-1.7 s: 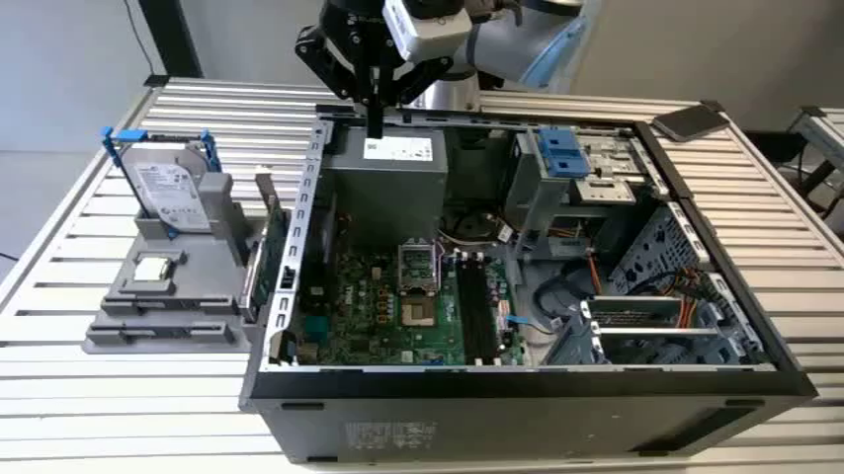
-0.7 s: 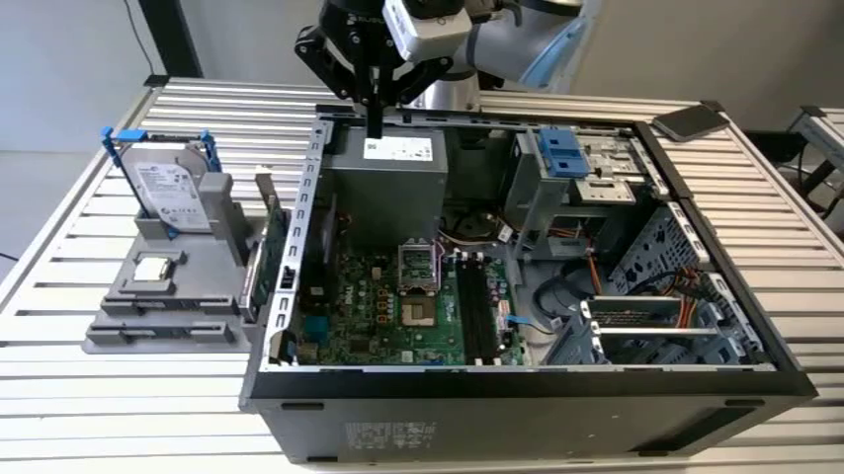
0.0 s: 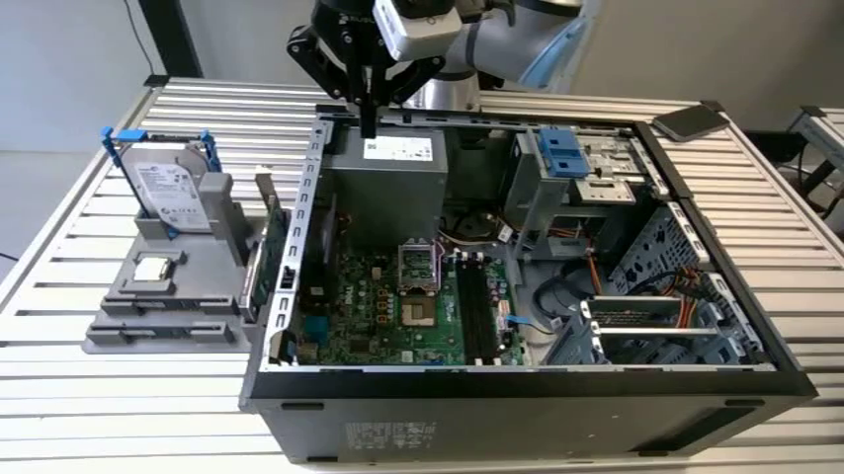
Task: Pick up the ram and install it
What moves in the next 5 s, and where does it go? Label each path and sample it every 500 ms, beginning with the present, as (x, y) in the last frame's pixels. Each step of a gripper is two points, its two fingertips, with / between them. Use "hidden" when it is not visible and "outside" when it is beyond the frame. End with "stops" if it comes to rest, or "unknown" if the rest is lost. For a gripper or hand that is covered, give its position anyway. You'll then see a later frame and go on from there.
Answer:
gripper: (370, 132)/(370, 132) (362, 132)/(362, 132) (352, 132)/(352, 132) (343, 132)/(343, 132) (334, 131)/(334, 131) (325, 131)/(325, 131) (317, 131)/(317, 131) (309, 130)/(309, 130) (301, 130)/(301, 130) (292, 130)/(292, 130) (283, 130)/(283, 130)

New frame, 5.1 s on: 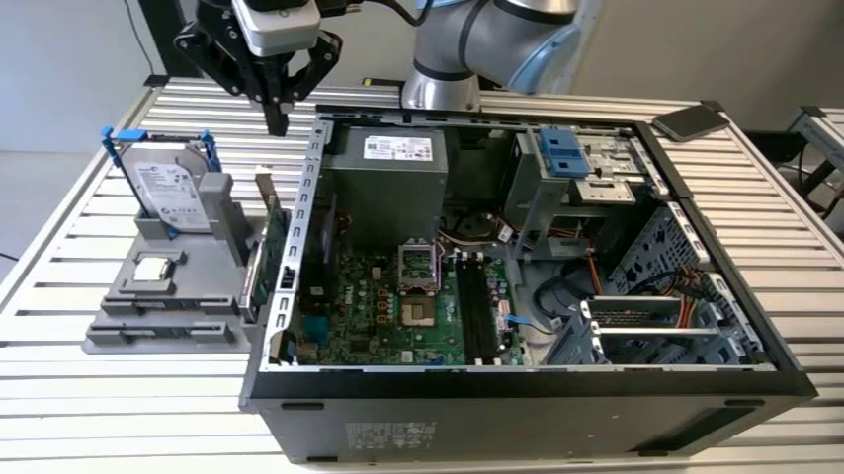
gripper: (281, 130)/(281, 130) (271, 129)/(271, 129) (261, 129)/(261, 129) (251, 129)/(251, 129) (241, 128)/(241, 128) (230, 128)/(230, 128) (220, 128)/(220, 128) (208, 127)/(208, 127) (195, 127)/(195, 127) (181, 126)/(181, 126) (167, 126)/(167, 126)

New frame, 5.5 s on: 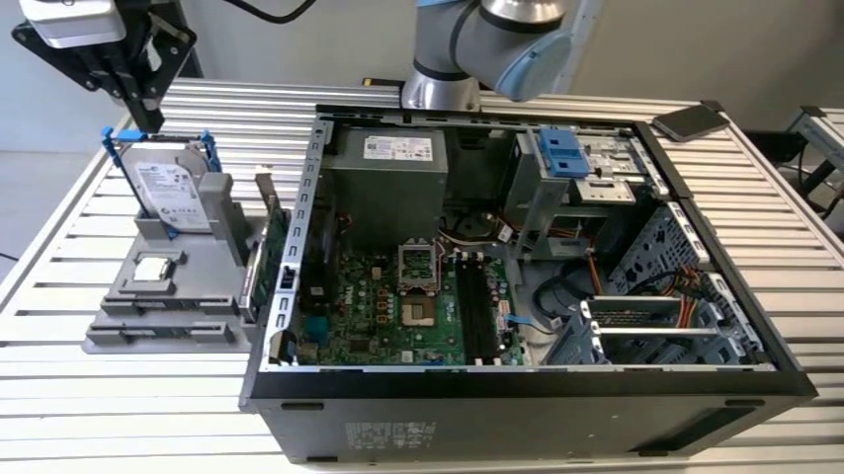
gripper: (153, 125)/(153, 125) (140, 125)/(140, 125) (133, 125)/(133, 125) (132, 125)/(132, 125) (127, 129)/(127, 129) (122, 134)/(122, 134) (118, 139)/(118, 139) (112, 145)/(112, 145) (107, 152)/(107, 152) (102, 159)/(102, 159) (98, 165)/(98, 165)

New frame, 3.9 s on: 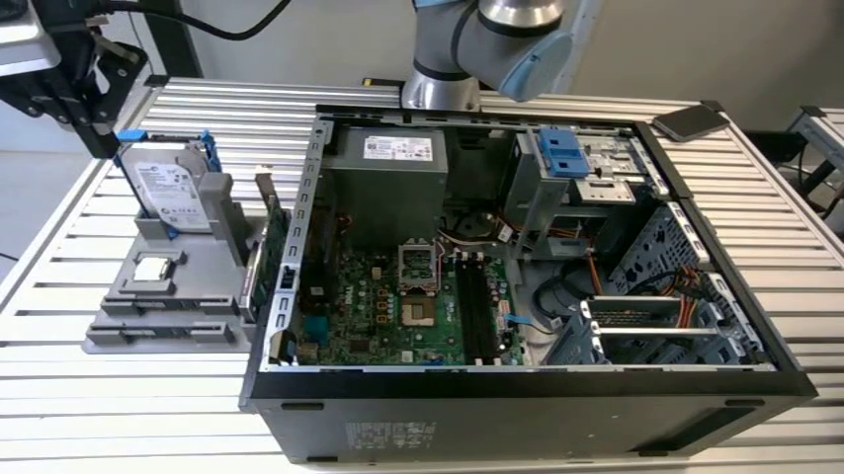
gripper: (108, 151)/(108, 151) (103, 157)/(103, 157) (99, 164)/(99, 164) (95, 169)/(95, 169) (93, 171)/(93, 171) (87, 173)/(87, 173) (84, 173)/(84, 173) (82, 175)/(82, 175) (79, 181)/(79, 181) stops

